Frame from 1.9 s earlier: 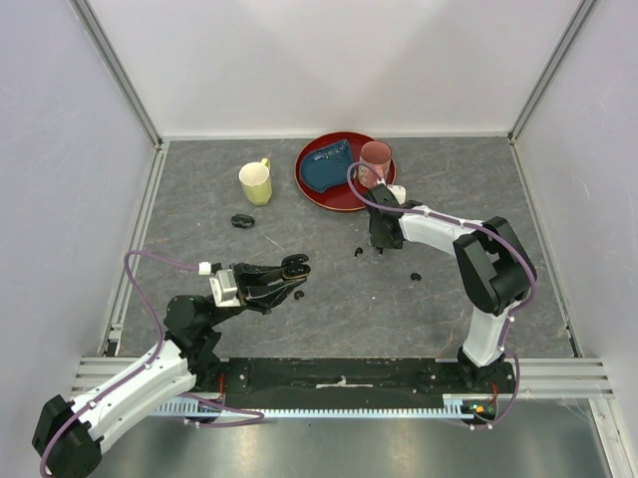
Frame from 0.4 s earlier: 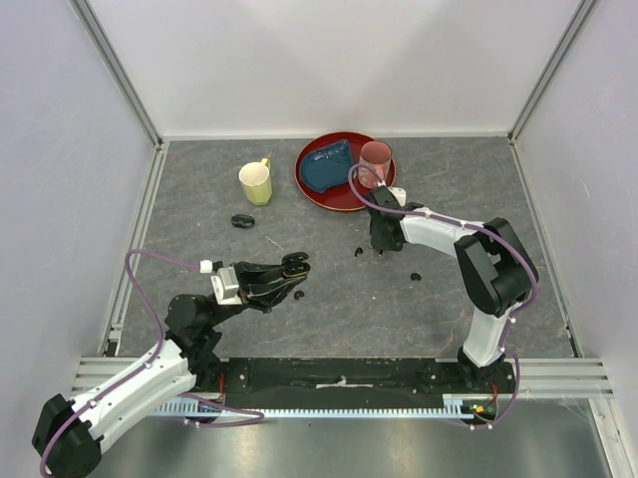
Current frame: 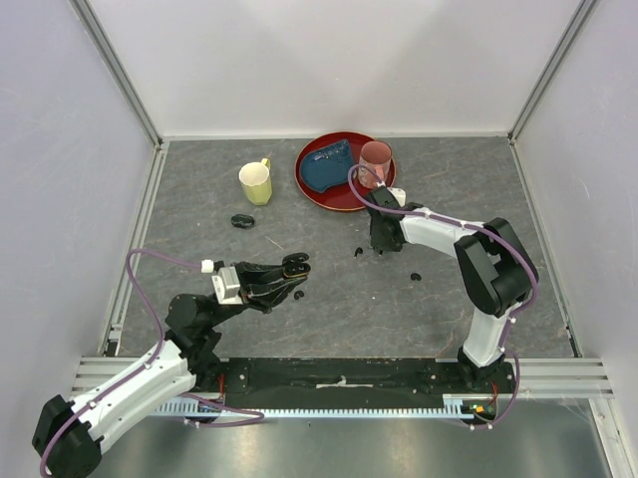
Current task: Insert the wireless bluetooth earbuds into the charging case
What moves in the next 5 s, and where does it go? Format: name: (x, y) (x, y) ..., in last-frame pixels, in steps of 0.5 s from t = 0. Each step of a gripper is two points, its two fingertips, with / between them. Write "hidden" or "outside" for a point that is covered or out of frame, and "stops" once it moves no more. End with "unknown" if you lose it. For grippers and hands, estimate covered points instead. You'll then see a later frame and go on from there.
black earbud: (380, 251) (380, 251) (380, 251) (380, 251) (380, 251) (380, 251) (380, 250) (380, 249) (372, 227) (359, 224) (331, 236)
robot's right gripper: (378, 247)/(389, 248) (377, 246)/(389, 248) (379, 246)/(388, 247) (381, 246)/(385, 247) (380, 246)/(385, 246) (378, 246)/(386, 246) (379, 246)/(385, 246) (379, 247)/(384, 247) (369, 219)/(374, 218) (364, 213)/(369, 212) (330, 232)/(335, 229)

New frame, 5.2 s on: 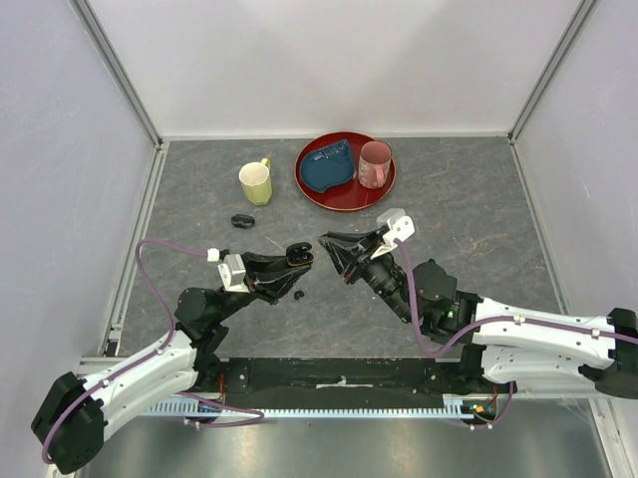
black earbud: (321, 240) (306, 249) (303, 251) (302, 251) (303, 252) (303, 252) (304, 253) stops
robot's right gripper: (322, 236)/(326, 233) (307, 245)/(311, 241) (303, 247)/(308, 244) (303, 246)/(307, 243) (304, 246)/(308, 242) (304, 247)/(308, 243) (304, 249)/(308, 245) (307, 248)/(311, 244) (306, 249)/(310, 245) (306, 253)/(310, 249) (305, 255)/(309, 251)

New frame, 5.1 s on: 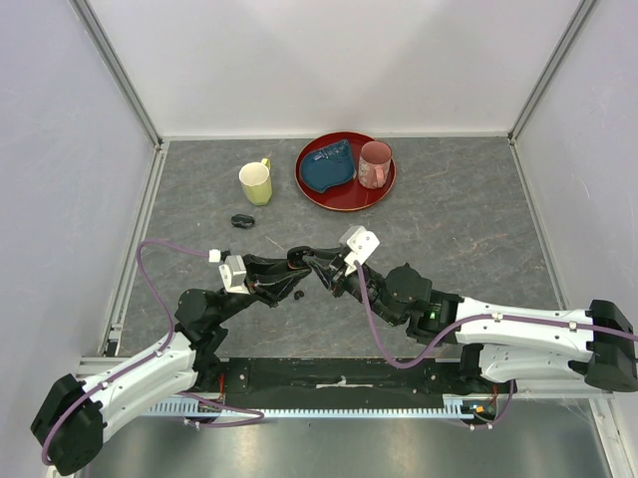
black charging case: (300, 258) (298, 256) (296, 254) (295, 252) (287, 250) (282, 252) (277, 256) stops
black earbud: (304, 259) (302, 257) (301, 256) (300, 255) (293, 252) (288, 254) (283, 258) stops
robot's left gripper: (306, 260)/(309, 267) (304, 257)/(308, 264) (303, 255)/(307, 262) (302, 254)/(305, 261) (295, 251)/(299, 258) (291, 251)/(295, 259) (284, 255)/(288, 263) stops
robot's right gripper: (305, 255)/(309, 251) (303, 253)/(307, 249) (302, 251)/(306, 247) (301, 254)/(306, 249) (311, 242)/(344, 223) (348, 195)/(383, 196) (355, 224)/(385, 237) (355, 237)/(372, 250) (352, 237)/(366, 247) (355, 242)/(367, 251) (355, 243)/(366, 251)

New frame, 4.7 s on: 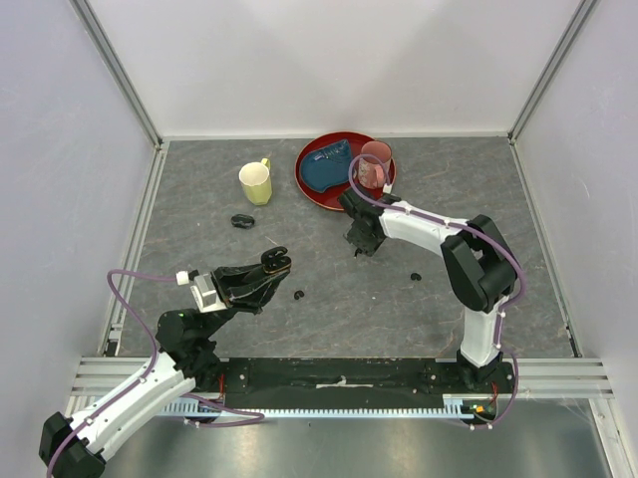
black charging case: (276, 260) (276, 260) (276, 260) (276, 260) (276, 260) (277, 258) (277, 258) (278, 258) (282, 256) (286, 253) (288, 253)
black earbud: (283, 262) (283, 262) (283, 262) (283, 262) (283, 262) (284, 260) (284, 260) (285, 260) (288, 258) (292, 255) (294, 254)
black earbud: (358, 252) (358, 252) (358, 252) (358, 253) (362, 262) (367, 274) (367, 274) (366, 269) (360, 246) (346, 230) (322, 238)
robot's right gripper: (355, 242)/(366, 250) (356, 245)/(366, 252) (358, 246)/(367, 252) (361, 248)/(365, 251) (365, 260)/(369, 261) (366, 269)/(375, 270) (367, 269)/(374, 270) (370, 269)/(374, 270) (363, 237)/(367, 238) (352, 218)/(355, 219) (323, 232)/(326, 231)

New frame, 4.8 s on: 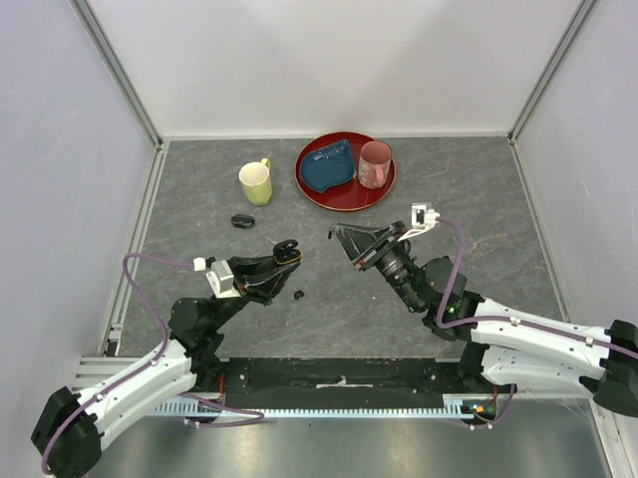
black earbud: (331, 232) (301, 249) (290, 254) (287, 255) (287, 254) (286, 254) stops
robot's right gripper: (333, 225)/(336, 224) (303, 246)/(306, 244) (291, 250)/(294, 248) (290, 249)/(293, 248) (291, 248)/(294, 246) (289, 247)/(293, 246) (287, 248)/(291, 246) (287, 253)/(291, 251) (286, 254)/(290, 251) (273, 260)/(293, 249) (274, 249)/(301, 235)

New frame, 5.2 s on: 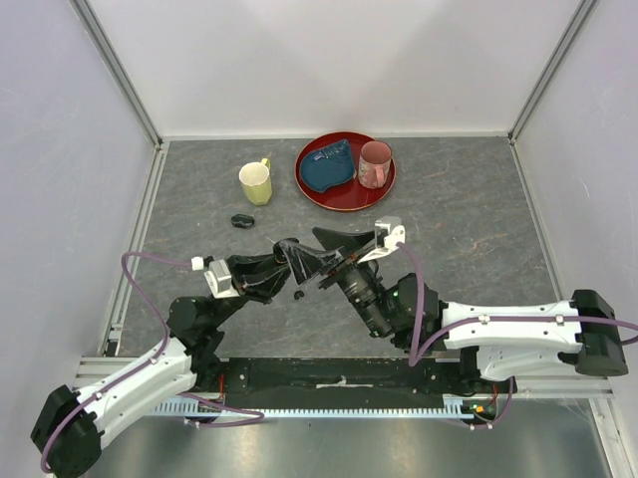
black charging case: (287, 251) (294, 256) (300, 261) (307, 264) (311, 266) (311, 265) (310, 264) (313, 256) (328, 250) (347, 252) (360, 256)
black earbud: (281, 256) (288, 261) (295, 265) (302, 269) (306, 270) hidden hidden hidden hidden hidden hidden
robot's left gripper: (295, 251)/(299, 258) (296, 254)/(300, 262) (308, 264)/(311, 272) (316, 268)/(318, 276) (317, 268)/(319, 276) (317, 269)/(320, 277) (316, 263)/(318, 271) (314, 260)/(317, 267) (330, 248)/(333, 252) (349, 251)/(354, 251) (364, 258)/(369, 257)
robot's right gripper: (284, 240)/(313, 227) (318, 211)/(349, 209) (314, 224)/(342, 219) (306, 242)/(331, 236) (307, 246)/(332, 241) (309, 249)/(333, 245) (310, 250)/(334, 247) (311, 251)/(335, 249) (368, 235)/(394, 247) (383, 239)/(410, 253) (390, 243)/(417, 256)

